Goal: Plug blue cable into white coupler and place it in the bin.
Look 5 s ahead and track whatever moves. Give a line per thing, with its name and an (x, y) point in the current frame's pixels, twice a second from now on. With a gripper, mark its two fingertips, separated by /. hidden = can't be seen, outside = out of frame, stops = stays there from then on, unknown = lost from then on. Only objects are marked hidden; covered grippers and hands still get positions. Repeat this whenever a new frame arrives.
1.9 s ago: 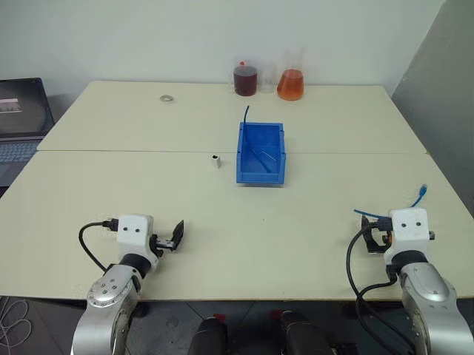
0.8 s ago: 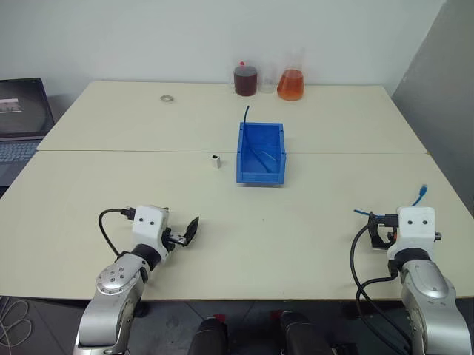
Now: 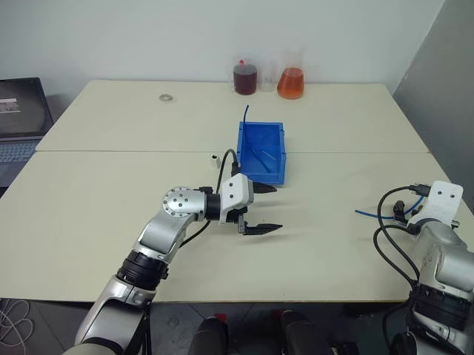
blue ethernet cable: (396, 210) (396, 210) (375, 208) (355, 205) (279, 219) (261, 228) (263, 228) (266, 229) (266, 229) (265, 232) (270, 215)
left gripper: (278, 190)/(283, 226) (273, 191)/(279, 226) (245, 196)/(257, 228) (216, 201)/(235, 230) (180, 229)/(210, 243) (171, 236)/(203, 248) (181, 227)/(208, 244) (203, 202)/(213, 231) (218, 212)/(220, 238) (220, 225)/(221, 234) (230, 212)/(231, 216)
right gripper: (399, 201)/(428, 209) (404, 200)/(419, 206) (371, 196)/(379, 201) (338, 191)/(339, 195) (259, 208)/(259, 212) (243, 215)/(242, 223) (256, 206)/(254, 231) (284, 192)/(284, 227) (290, 193)/(286, 228) (294, 191)/(288, 223) (292, 183)/(283, 213)

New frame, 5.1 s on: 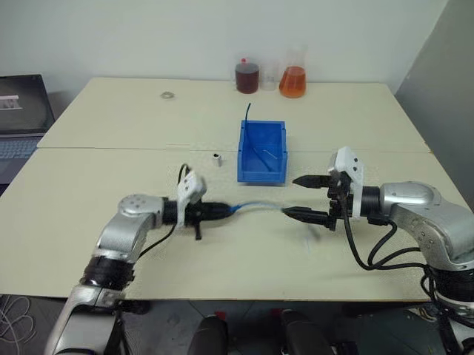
blue ethernet cable: (272, 210) (336, 89) (359, 135) (356, 137) (353, 140) (356, 135) (349, 136) (346, 136) (349, 135) (353, 134) (354, 134)
left gripper: (233, 208)/(233, 212) (276, 126)/(278, 129) (281, 166)/(282, 169) (281, 166)/(283, 170) (283, 166)/(285, 170) (239, 178)/(253, 191) (178, 183)/(207, 190) (190, 168)/(215, 179) (202, 159)/(228, 170) (207, 158)/(230, 166) (213, 160)/(224, 164)
right gripper: (292, 181)/(281, 210) (293, 151)/(281, 164) (281, 153)/(277, 164) (277, 157)/(275, 165) (278, 158)/(276, 161) (282, 152)/(281, 155) (278, 151)/(277, 154) (275, 151)/(274, 154) (278, 150)/(277, 153) (282, 148)/(281, 151) (283, 147)/(282, 150)

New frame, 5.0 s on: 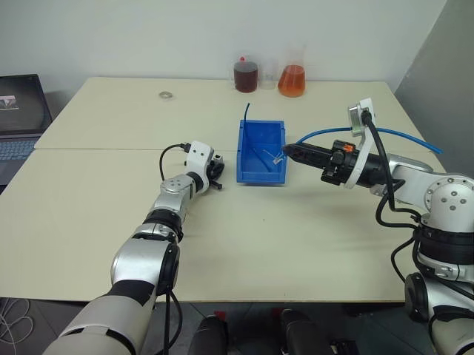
blue ethernet cable: (354, 134) (354, 134) (341, 148) (315, 177) (303, 193) (297, 195) (291, 197) (287, 188) (287, 160) (287, 132) (286, 118)
white coupler: (218, 160) (210, 177) (244, 216) (247, 237) (247, 237) (247, 236) (246, 235) (247, 224) (250, 199) (254, 173) (256, 163)
left gripper: (213, 160)/(224, 164) (205, 175)/(216, 183) (243, 213)/(250, 223) (246, 233)/(252, 246) (246, 232)/(253, 244) (245, 232)/(252, 243) (244, 231)/(251, 242) (236, 219)/(246, 231) (220, 187)/(238, 202) (204, 156)/(229, 172) (197, 144)/(226, 160)
right gripper: (283, 147)/(282, 150) (281, 148)/(281, 151) (270, 167)/(269, 171) (256, 211)/(256, 216) (250, 221)/(250, 227) (245, 223)/(246, 229) (241, 225)/(243, 231) (240, 213)/(242, 219) (245, 180)/(246, 185) (250, 148)/(250, 152) (251, 133)/(251, 137)

